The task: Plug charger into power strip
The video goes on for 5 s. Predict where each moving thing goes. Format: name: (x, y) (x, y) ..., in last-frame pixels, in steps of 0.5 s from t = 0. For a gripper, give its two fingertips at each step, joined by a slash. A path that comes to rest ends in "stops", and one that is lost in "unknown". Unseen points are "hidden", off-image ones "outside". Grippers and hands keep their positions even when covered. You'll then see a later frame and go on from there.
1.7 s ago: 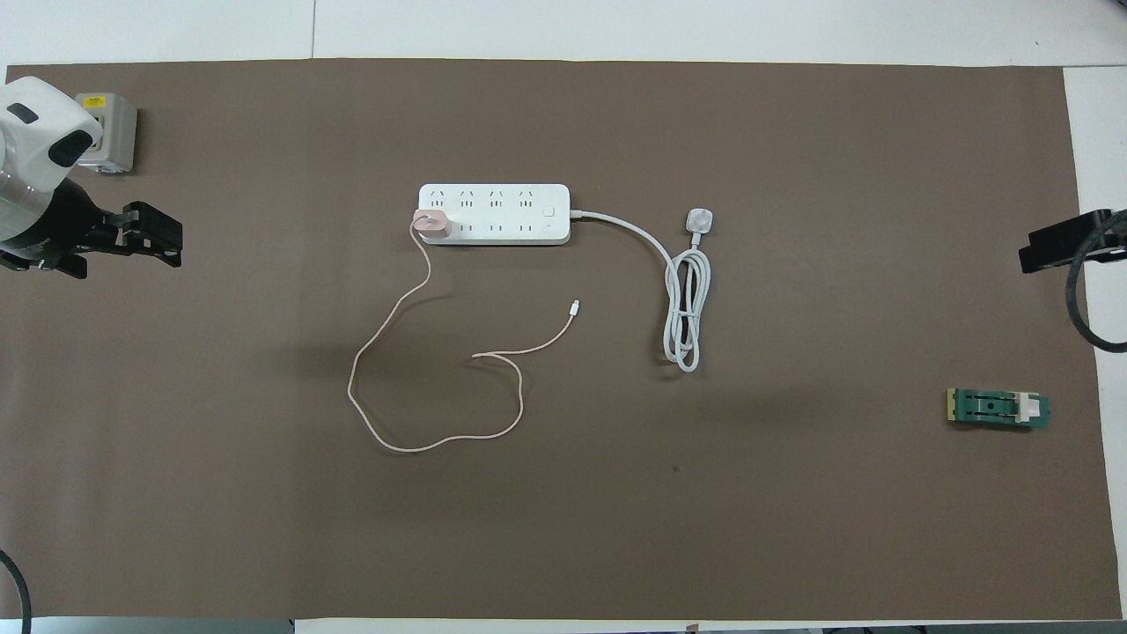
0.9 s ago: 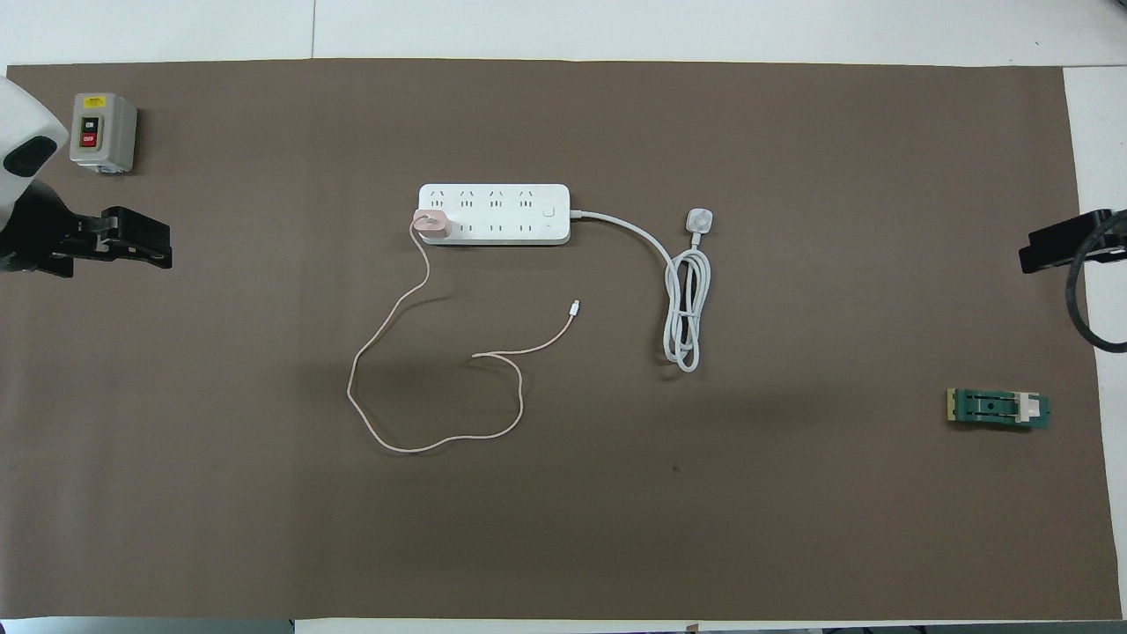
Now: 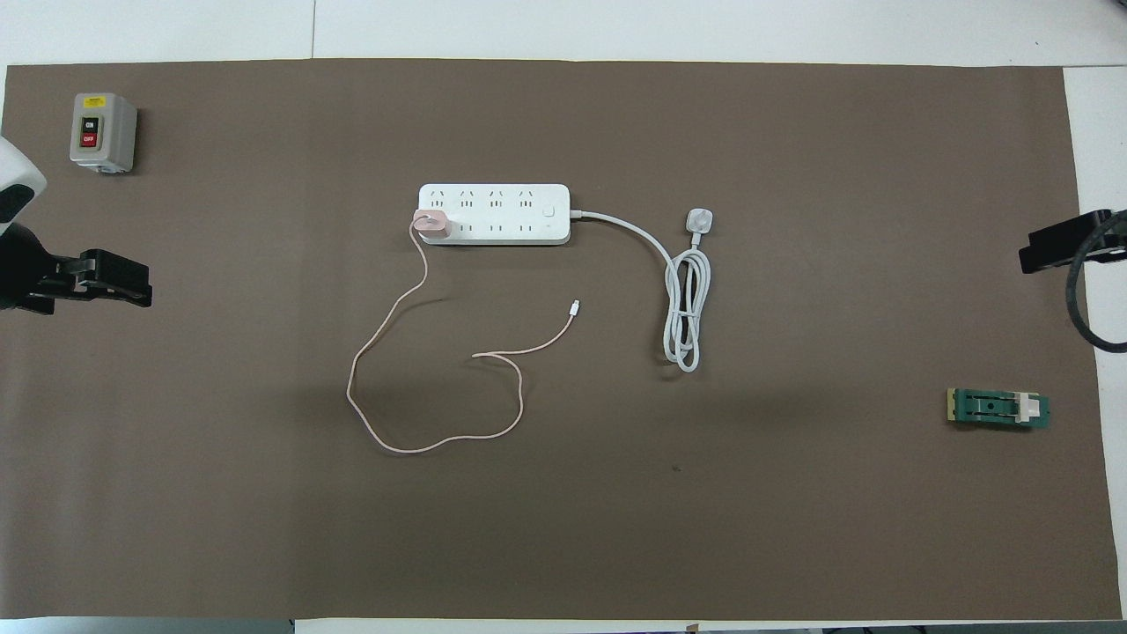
robot's left gripper: (141, 296)/(48, 304) (133, 291)/(38, 300) (140, 291)/(46, 299) (151, 299)/(56, 305) (159, 305)/(66, 308) (159, 305)/(66, 309) (159, 305)/(67, 309) (155, 309)/(62, 313) (156, 309)/(63, 313) (161, 306)/(69, 310) (155, 298)/(61, 301)

